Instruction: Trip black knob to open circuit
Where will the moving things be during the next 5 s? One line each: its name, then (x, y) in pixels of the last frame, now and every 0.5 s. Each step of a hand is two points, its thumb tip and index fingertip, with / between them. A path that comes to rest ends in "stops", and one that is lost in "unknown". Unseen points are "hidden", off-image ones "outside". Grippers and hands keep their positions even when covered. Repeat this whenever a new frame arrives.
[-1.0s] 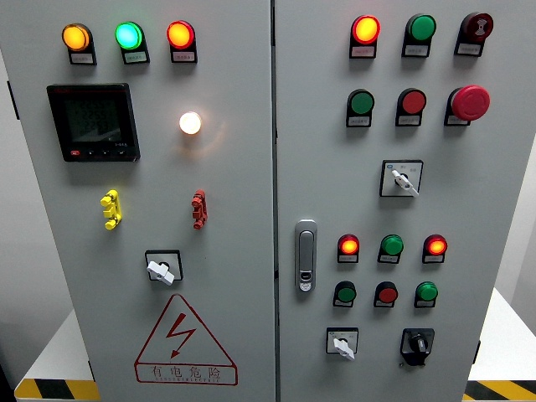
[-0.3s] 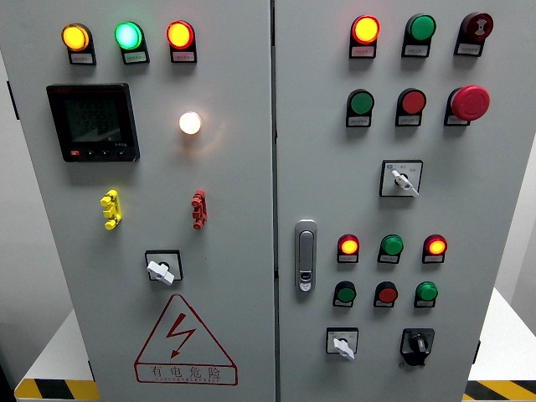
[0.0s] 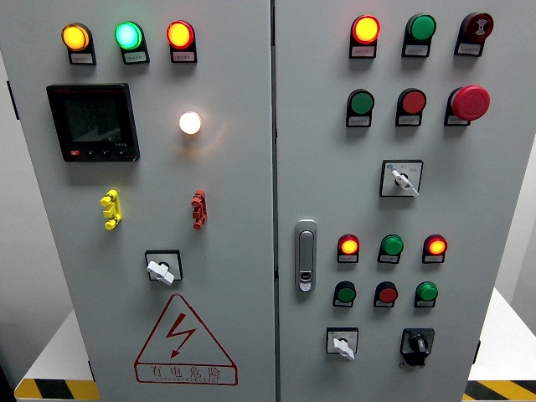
right robot hand: outside outside outside outside outside outside outside (439, 400)/(446, 388) (439, 400)/(446, 380) (431, 394)/(437, 371) (423, 386)/(428, 363)

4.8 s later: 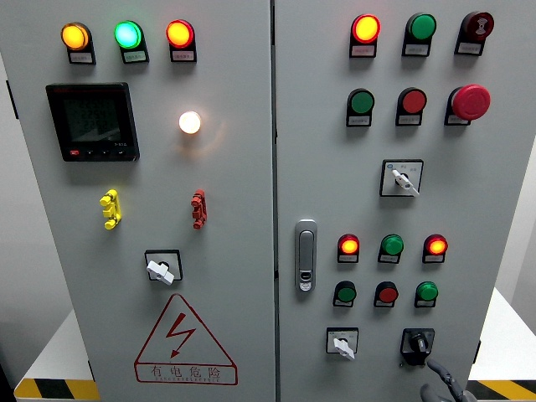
right robot hand: (425, 387)/(430, 363) (420, 384)/(426, 361) (416, 385)/(423, 362) (413, 386)/(420, 362) (410, 385)/(418, 362) (409, 383)/(417, 361) (407, 382)/(415, 360) (406, 382)/(414, 359) (409, 383)/(417, 360) (421, 382)/(424, 359) (431, 393)/(434, 369)

